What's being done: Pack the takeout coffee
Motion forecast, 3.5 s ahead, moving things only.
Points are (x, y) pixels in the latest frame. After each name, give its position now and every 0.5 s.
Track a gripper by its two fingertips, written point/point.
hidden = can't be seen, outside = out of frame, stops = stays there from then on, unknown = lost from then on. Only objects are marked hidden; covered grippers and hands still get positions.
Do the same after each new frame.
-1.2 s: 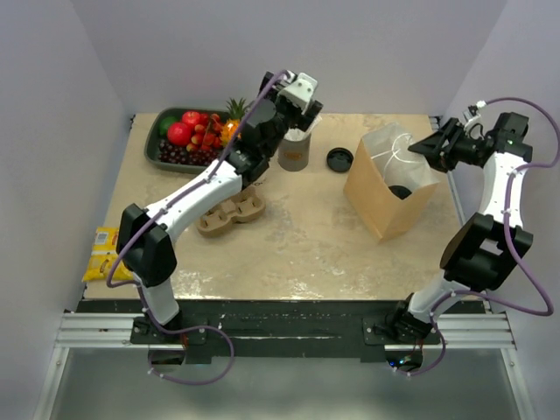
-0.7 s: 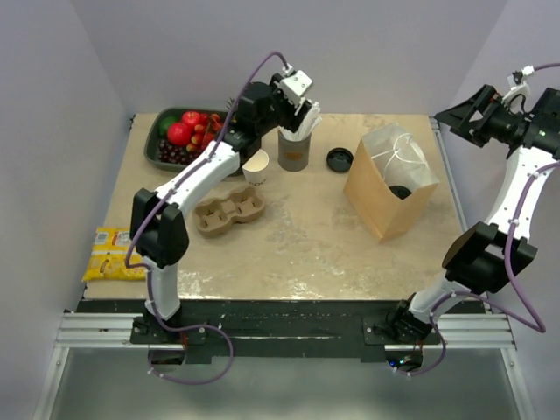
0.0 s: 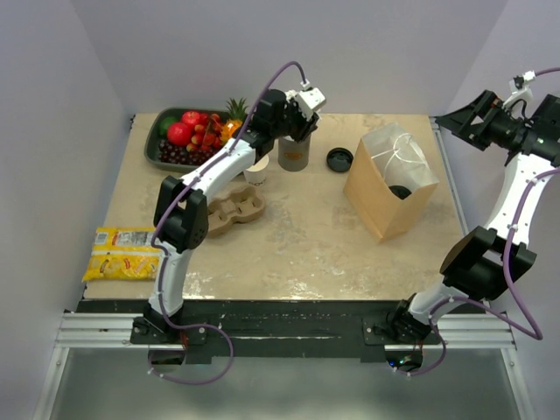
white wrapped straw: (298, 125) (298, 125) (298, 125) (300, 110) (351, 112) (377, 135) (374, 163) (374, 163)
robot's left gripper: (310, 119)/(316, 127) (313, 121)/(315, 124) (315, 120)/(315, 120) (310, 75)/(310, 75) (343, 50)/(343, 50) (381, 90)/(388, 101) (349, 63)/(370, 90) (188, 47)/(226, 61)
robot's right gripper: (438, 120)/(453, 130) (437, 122)/(452, 133) (437, 123)/(451, 134) (437, 122)/(452, 133) (438, 120)/(454, 131) (437, 120)/(454, 130) (446, 102)/(474, 107) (447, 106)/(488, 107)

